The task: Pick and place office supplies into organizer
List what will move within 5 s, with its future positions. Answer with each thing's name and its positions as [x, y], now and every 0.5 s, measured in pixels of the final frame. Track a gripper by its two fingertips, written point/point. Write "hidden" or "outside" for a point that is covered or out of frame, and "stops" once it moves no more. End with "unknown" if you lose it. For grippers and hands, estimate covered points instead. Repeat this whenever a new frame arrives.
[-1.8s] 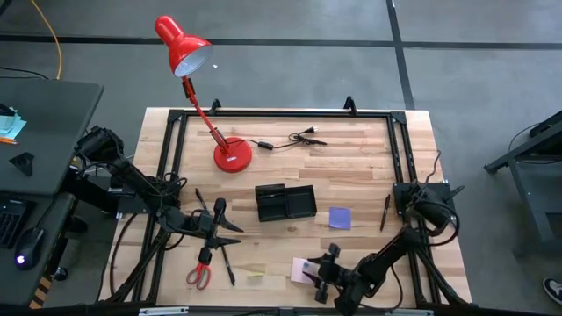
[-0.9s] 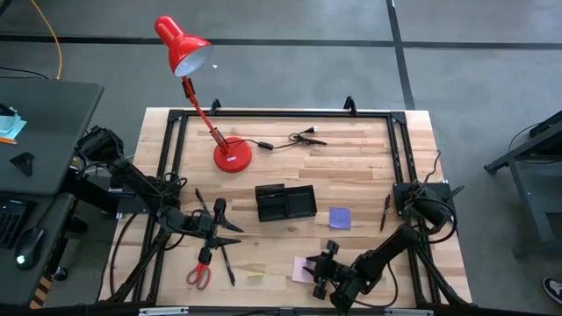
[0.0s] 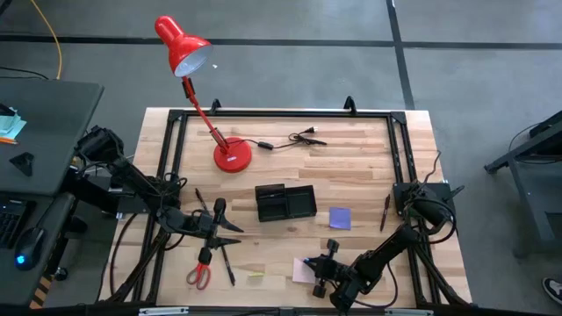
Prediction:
pink sticky note pad: [304, 270] [301, 270] [297, 265] stops
small blue clip: [306, 261] [303, 259] [299, 255] [296, 252] [295, 252] [293, 251] [286, 242] [276, 227] [271, 213] stops
robot's right gripper: [303, 260]/[304, 259] [300, 260]/[301, 260] [296, 253]/[296, 253] [294, 252]/[294, 252] [294, 252]/[295, 251] [294, 252]/[294, 252] [284, 244]/[284, 244] [274, 225]/[274, 225] [271, 212]/[271, 212] [271, 211]/[272, 208] [270, 211]/[274, 206]

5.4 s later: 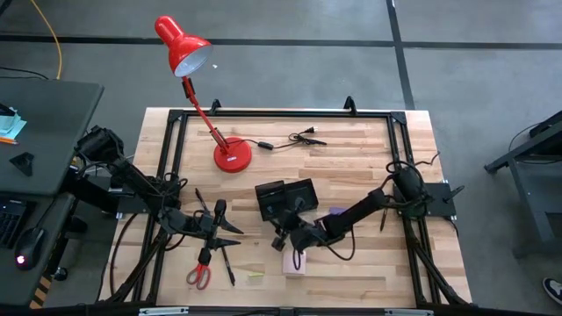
robot's left gripper: [243, 234]/[241, 243] [243, 235]/[241, 243] [249, 233]/[248, 241] [257, 236]/[257, 244] [256, 236]/[255, 243] [256, 239]/[256, 246] [256, 239]/[255, 247] [256, 238]/[255, 246] [261, 242]/[260, 249] stops
robot's right gripper: [267, 218]/[270, 212] [276, 241]/[278, 234] [295, 262]/[298, 256] stops

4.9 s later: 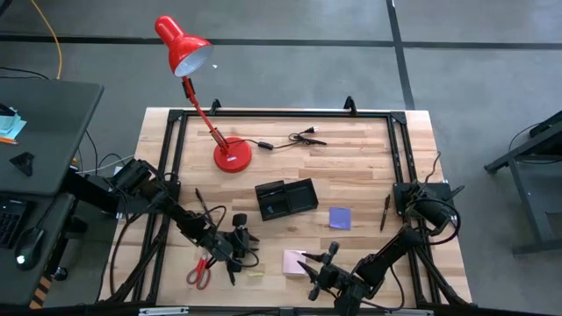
small silver clip: [256, 243] [257, 244] [262, 241] [267, 230] [272, 219] [278, 208] stops
robot's left gripper: [259, 242]/[258, 249] [259, 245]/[259, 245] [263, 240]/[263, 241] [273, 225]/[274, 226] [278, 207]/[278, 208] [277, 204]/[277, 206] [278, 217]/[279, 218] [265, 248]/[265, 253] [258, 267]/[255, 283] [256, 264]/[254, 278] [252, 267]/[250, 282]

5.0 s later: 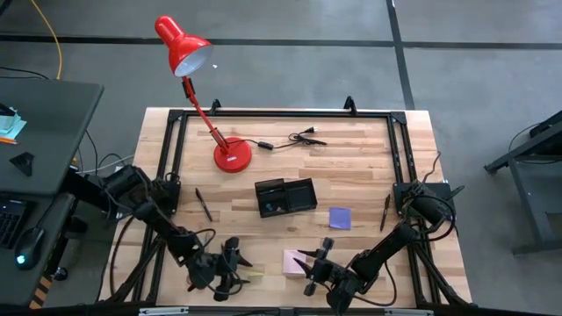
small yellow sticky note pad: [256, 276] [256, 275] [256, 273] [257, 266] [259, 261] [259, 260] [259, 260] [259, 260] [259, 258] stops
robot's left gripper: [252, 267]/[250, 282] [256, 268]/[255, 282] [257, 269]/[256, 276] [259, 263]/[259, 267] [263, 260]/[263, 263] [260, 257]/[260, 261] [257, 253]/[258, 266] [258, 250]/[260, 262] [259, 253]/[259, 255] stops

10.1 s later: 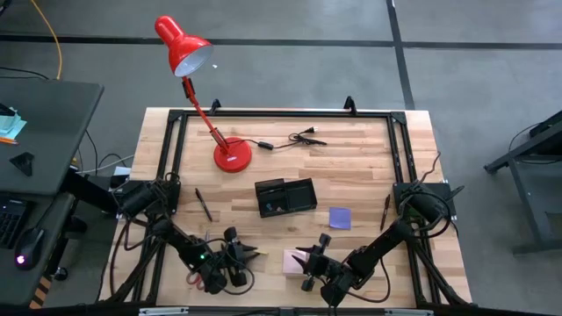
small yellow sticky note pad: [260, 252] [263, 246] [273, 234] [269, 217] [270, 203] [269, 208] stops
robot's left gripper: [258, 248]/[259, 252] [263, 246]/[263, 247] [271, 233]/[271, 234] [266, 216]/[266, 217] [267, 204]/[268, 205] [266, 202]/[269, 208] [263, 223]/[266, 234] [249, 247]/[250, 260] [249, 252]/[250, 265] stops
robot's right gripper: [292, 255]/[295, 248] [292, 254]/[295, 248] [292, 255]/[295, 248] [293, 254]/[296, 247] [293, 253]/[296, 247] [293, 253]/[296, 247] [293, 253]/[296, 247] [286, 264]/[288, 256] [287, 281]/[288, 257] [291, 273]/[293, 249] [289, 270]/[292, 248]

